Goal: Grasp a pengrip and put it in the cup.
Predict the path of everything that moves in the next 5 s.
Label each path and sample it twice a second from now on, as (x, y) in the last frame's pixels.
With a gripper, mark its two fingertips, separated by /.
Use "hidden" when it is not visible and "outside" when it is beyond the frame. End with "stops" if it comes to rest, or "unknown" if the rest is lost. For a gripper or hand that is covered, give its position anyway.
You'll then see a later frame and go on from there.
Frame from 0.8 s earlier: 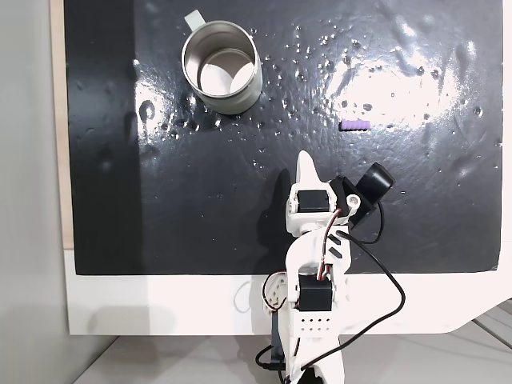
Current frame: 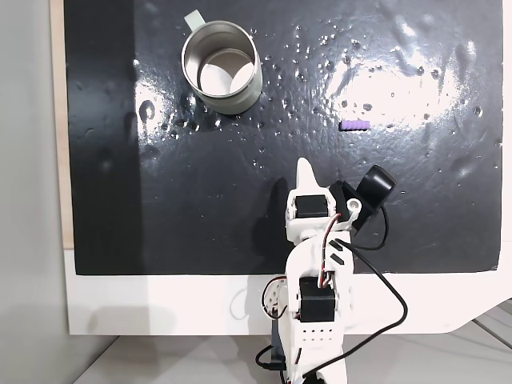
purple pen grip: (354, 126) (354, 126) (354, 126) (354, 126) (354, 126) (355, 123) (355, 120) (357, 114) (362, 101) (367, 88) (370, 80)
gripper: (307, 152)/(308, 152) (318, 145)/(320, 145) (346, 137)/(363, 138) (359, 137)/(393, 142) (365, 123)/(398, 124) (367, 115)/(397, 116) (361, 114)/(384, 114) (360, 110)/(362, 110) (369, 105)/(370, 105) (386, 84)/(388, 84) (361, 38)/(363, 38)

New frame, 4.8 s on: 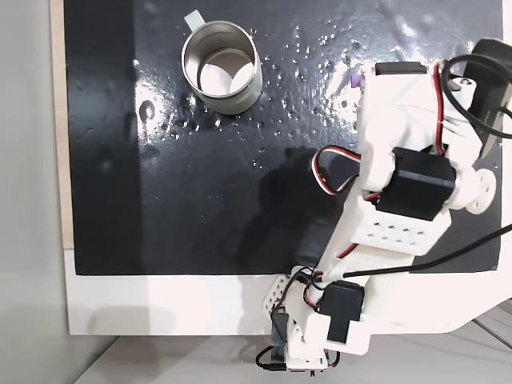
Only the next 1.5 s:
gripper: (378, 58)/(380, 58) (314, 22)/(315, 22) (230, 36)/(231, 36) (219, 46)/(221, 45)

